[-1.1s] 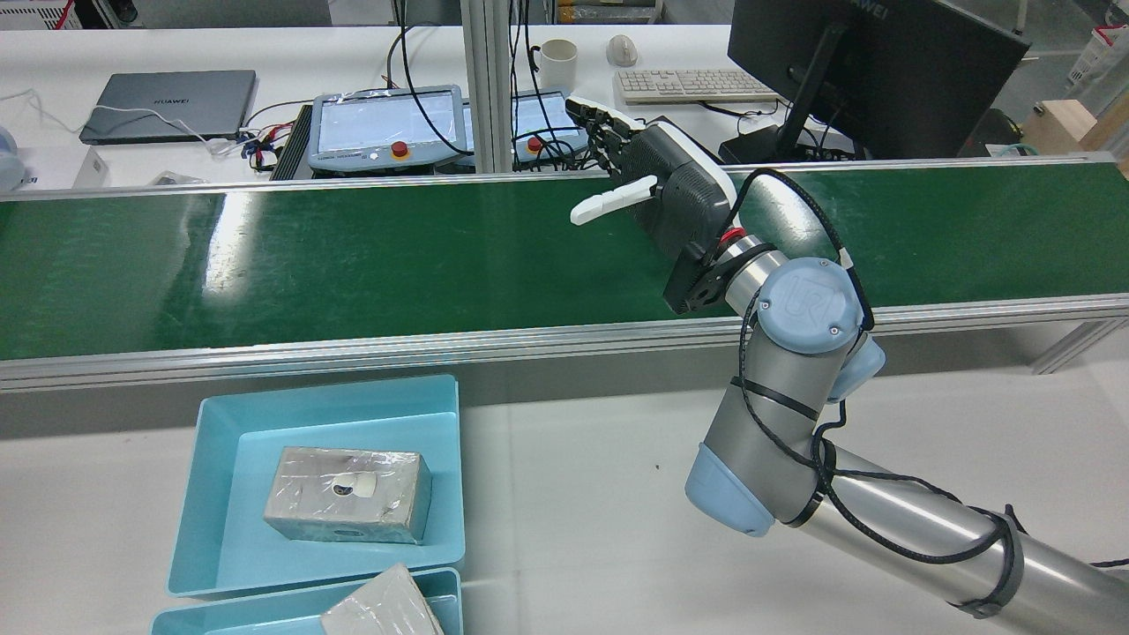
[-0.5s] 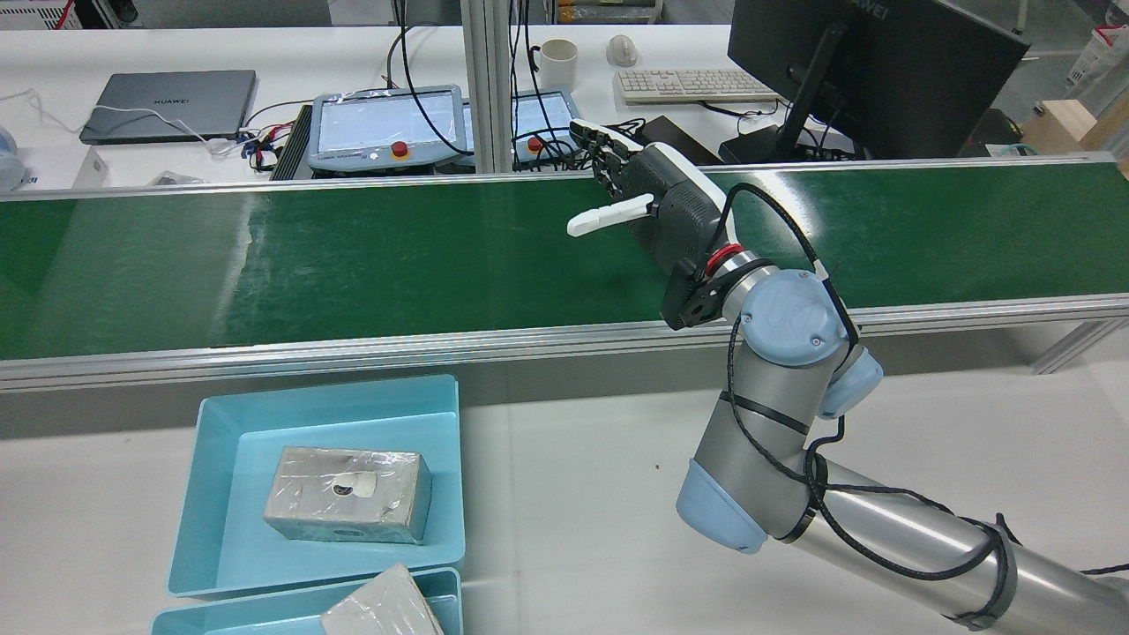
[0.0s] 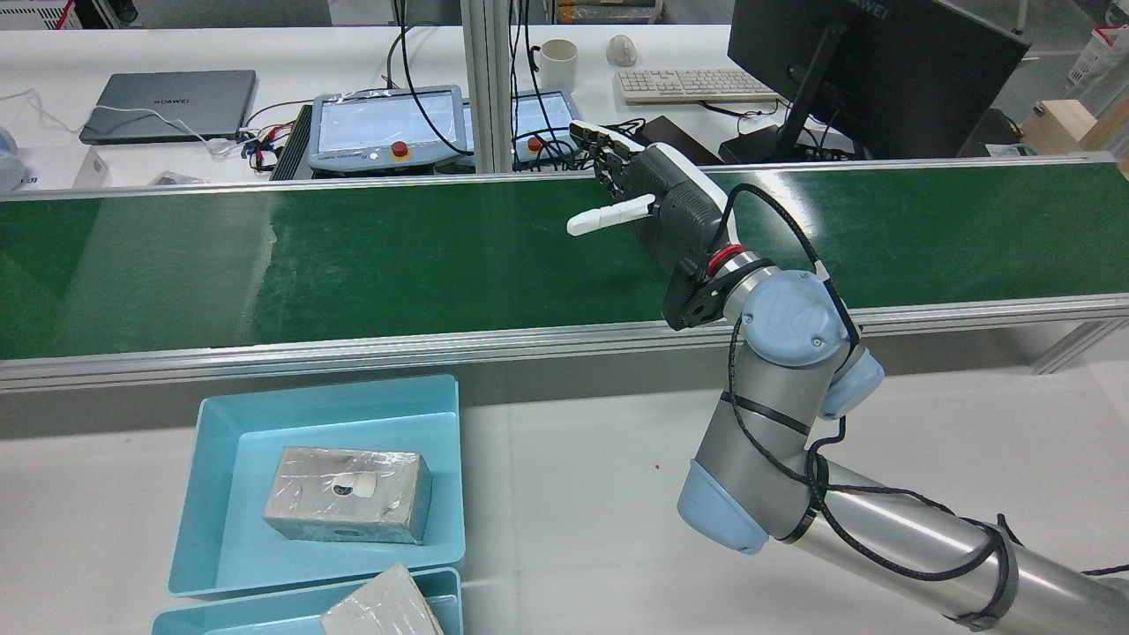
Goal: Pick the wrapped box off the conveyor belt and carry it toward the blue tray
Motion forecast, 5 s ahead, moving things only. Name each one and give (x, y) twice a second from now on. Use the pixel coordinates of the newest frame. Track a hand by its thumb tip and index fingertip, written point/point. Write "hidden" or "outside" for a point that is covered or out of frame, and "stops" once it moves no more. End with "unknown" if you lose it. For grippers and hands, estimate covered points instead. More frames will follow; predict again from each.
white wrapped box: hidden (10, 241) (22, 227) (50, 223) (101, 220) (139, 219) (193, 216) (234, 214) (270, 213) (308, 212) (365, 210)

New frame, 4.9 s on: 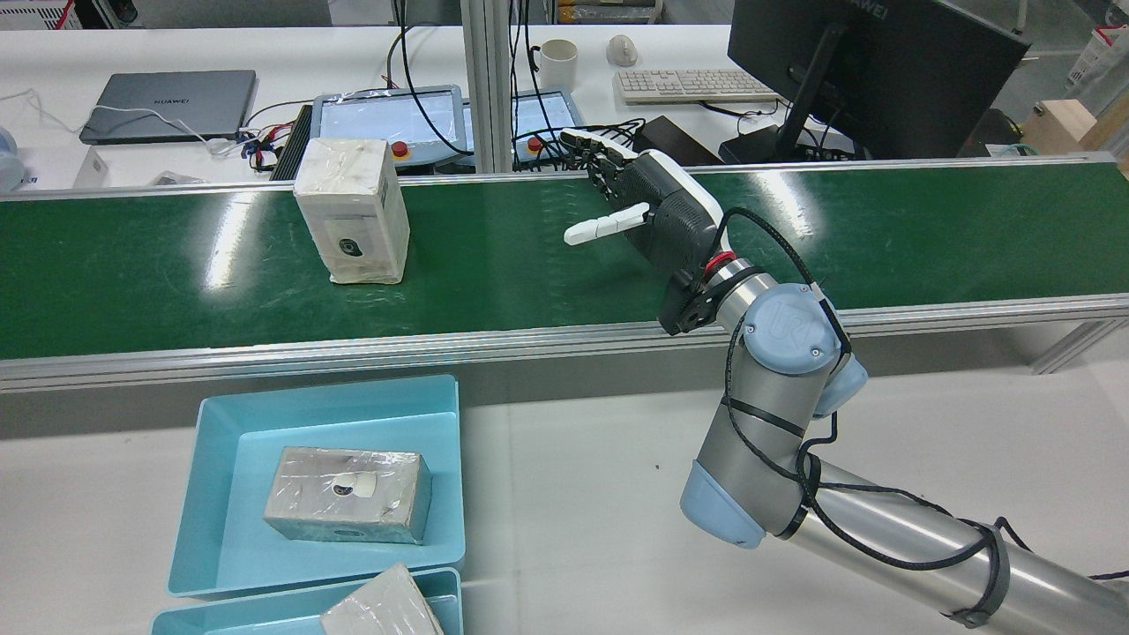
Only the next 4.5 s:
white wrapped box: (353, 210) (415, 208) (436, 206) (490, 205) (554, 201) (579, 200) (575, 196) (538, 161) (392, 204) (321, 278)
five-fingered robot hand: (568, 238)/(563, 132) (571, 238)/(566, 136) (571, 238)/(568, 136) (575, 240)/(571, 139) (573, 240)/(570, 139) (569, 233)/(573, 150) (564, 207)/(572, 143) (533, 149)/(550, 106) (383, 173)/(401, 132) (309, 242)/(331, 199)

